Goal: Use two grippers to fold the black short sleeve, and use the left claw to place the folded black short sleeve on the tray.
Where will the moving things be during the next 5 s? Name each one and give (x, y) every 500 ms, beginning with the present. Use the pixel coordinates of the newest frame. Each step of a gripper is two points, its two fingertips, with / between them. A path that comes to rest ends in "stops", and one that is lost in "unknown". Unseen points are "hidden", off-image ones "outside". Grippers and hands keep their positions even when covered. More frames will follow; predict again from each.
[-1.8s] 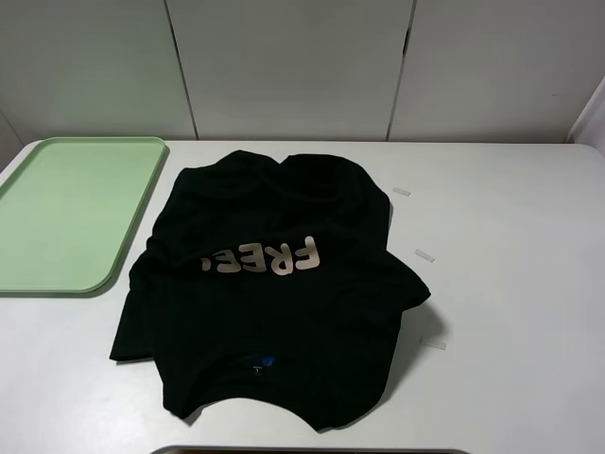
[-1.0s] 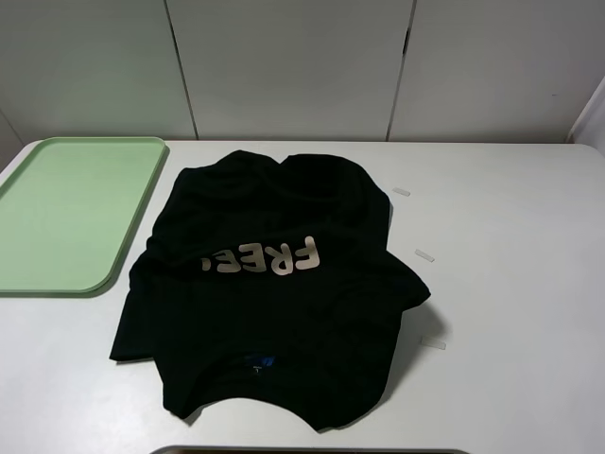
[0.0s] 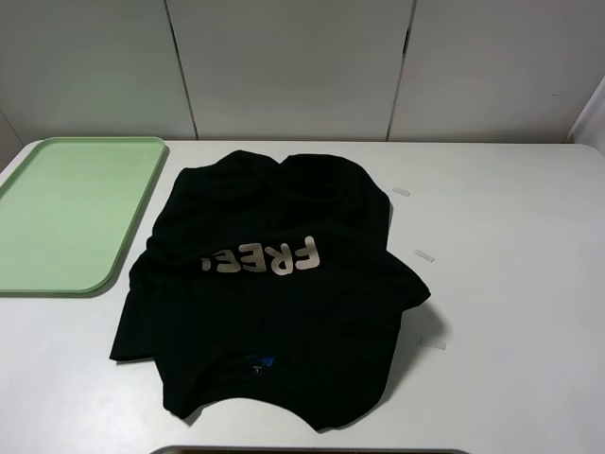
black short-sleeve shirt: (269, 282) (269, 282) (269, 282) (269, 282) (269, 282) (269, 282) (269, 282) (269, 282) (275, 283) (284, 283) (287, 283)
left gripper: outside outside (45, 294)/(17, 255) (124, 270)/(84, 222) (152, 281)/(122, 229) (155, 284)/(129, 229) (158, 271)/(128, 217) (160, 263)/(125, 208) (162, 260)/(124, 204) (160, 288)/(143, 230) (161, 295)/(164, 248)
right gripper: outside outside (536, 264)/(535, 258) (487, 281)/(485, 276) (449, 276)/(447, 271) (423, 267)/(421, 263) (405, 282)/(408, 263) (385, 301)/(389, 279) (401, 307)/(400, 295) (418, 310)/(416, 303) (422, 309)/(420, 303)

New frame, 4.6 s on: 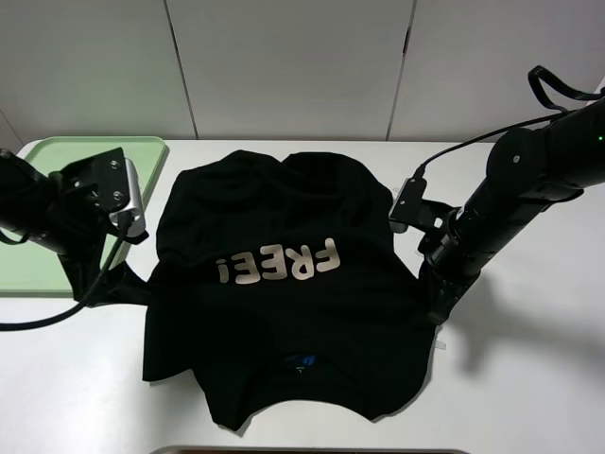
black short-sleeve shirt: (285, 283) (287, 283) (288, 282) (288, 280) (289, 278) (290, 273) (296, 257) (281, 180) (260, 143) (267, 148) (267, 124)
left gripper: (160, 295)/(147, 236) (162, 295)/(168, 251) (169, 296)/(179, 261) (176, 297)/(191, 271) (190, 298)/(199, 286) (196, 293)/(200, 288) (194, 259)/(199, 255) (122, 138)/(126, 133) outside (83, 52)/(86, 46) outside
right gripper: (422, 310)/(420, 304) (422, 309)/(420, 303) (422, 307)/(420, 300) (422, 305)/(420, 298) (422, 304)/(420, 297) (421, 303)/(419, 296) (422, 264)/(420, 258) (471, 147)/(470, 140) outside outside outside

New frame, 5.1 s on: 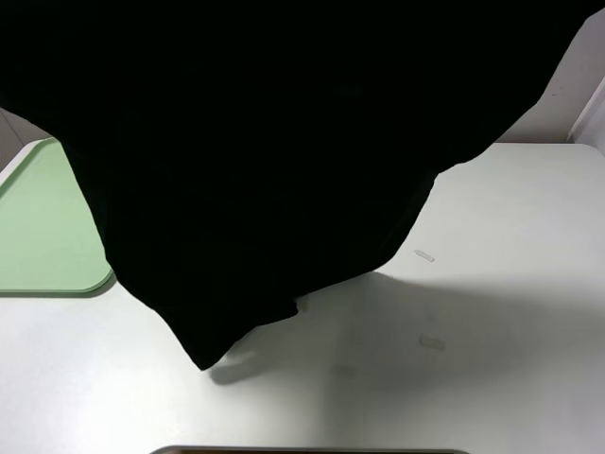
black short-sleeve shirt: (265, 118) (273, 130) (262, 157) (248, 187) (237, 216) (242, 241) (245, 259) (249, 269) (251, 272) (246, 272) (246, 272)
left gripper: outside outside outside outside (127, 148)/(132, 145) (126, 218)/(130, 216) (117, 279)/(123, 275) (100, 324)/(109, 317) (104, 332)/(128, 305) (110, 281)/(129, 253) (70, 168)/(46, 155)
right gripper: outside outside outside outside (390, 106)/(388, 101) (400, 160)/(398, 154) (411, 205)/(409, 199) (426, 242)/(422, 235) (426, 256)/(420, 238) (427, 192)/(424, 183) (473, 84)/(468, 75)

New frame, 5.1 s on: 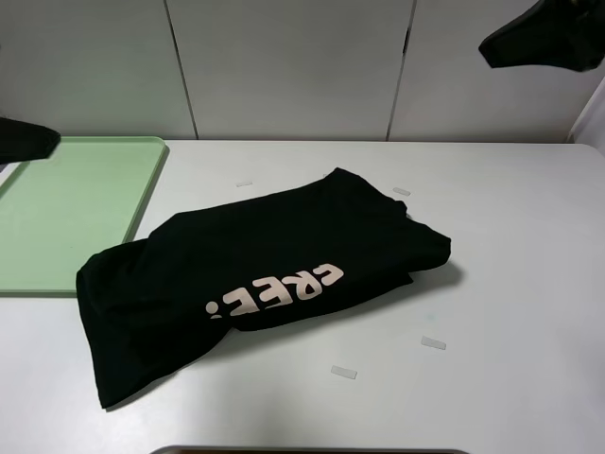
right gripper: (485, 57)/(480, 48) outside outside outside (580, 61)/(579, 38) (500, 152)/(564, 79) (414, 210)/(479, 147) (366, 252)/(395, 204) (375, 205)/(388, 195) (378, 208)/(388, 203) (377, 200)/(411, 198)

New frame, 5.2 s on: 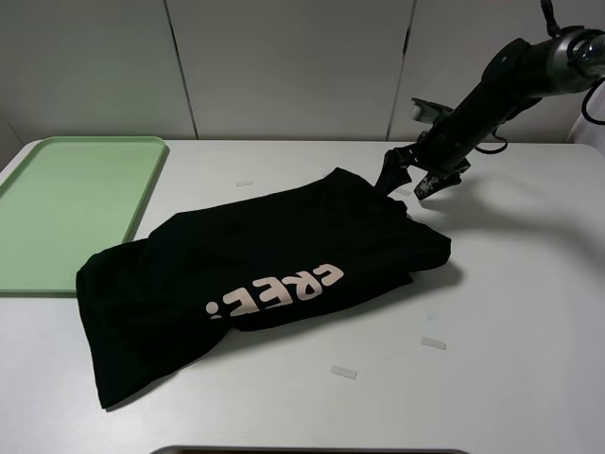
black short-sleeve shirt: (246, 272) (246, 272) (246, 272) (271, 261) (305, 248) (339, 234) (325, 244) (308, 253) (296, 256) (289, 254) (289, 254)
right gripper: (376, 196)/(419, 196) (366, 199)/(401, 205) (355, 204)/(370, 208) (373, 194)/(381, 196) (400, 178)/(407, 179) (427, 162)/(433, 162) (396, 180)/(402, 180) (366, 200)/(372, 200) (340, 213)/(345, 213) (314, 219)/(319, 219) (307, 218)/(319, 214)

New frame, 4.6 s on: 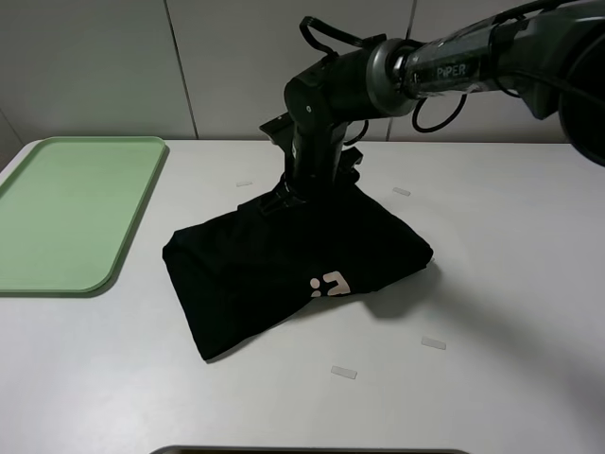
right gripper: (313, 219)/(319, 219) (306, 218)/(319, 213) (299, 216)/(319, 207) (291, 214)/(319, 201) (296, 192)/(348, 166) (350, 124)/(429, 84) outside outside outside outside outside

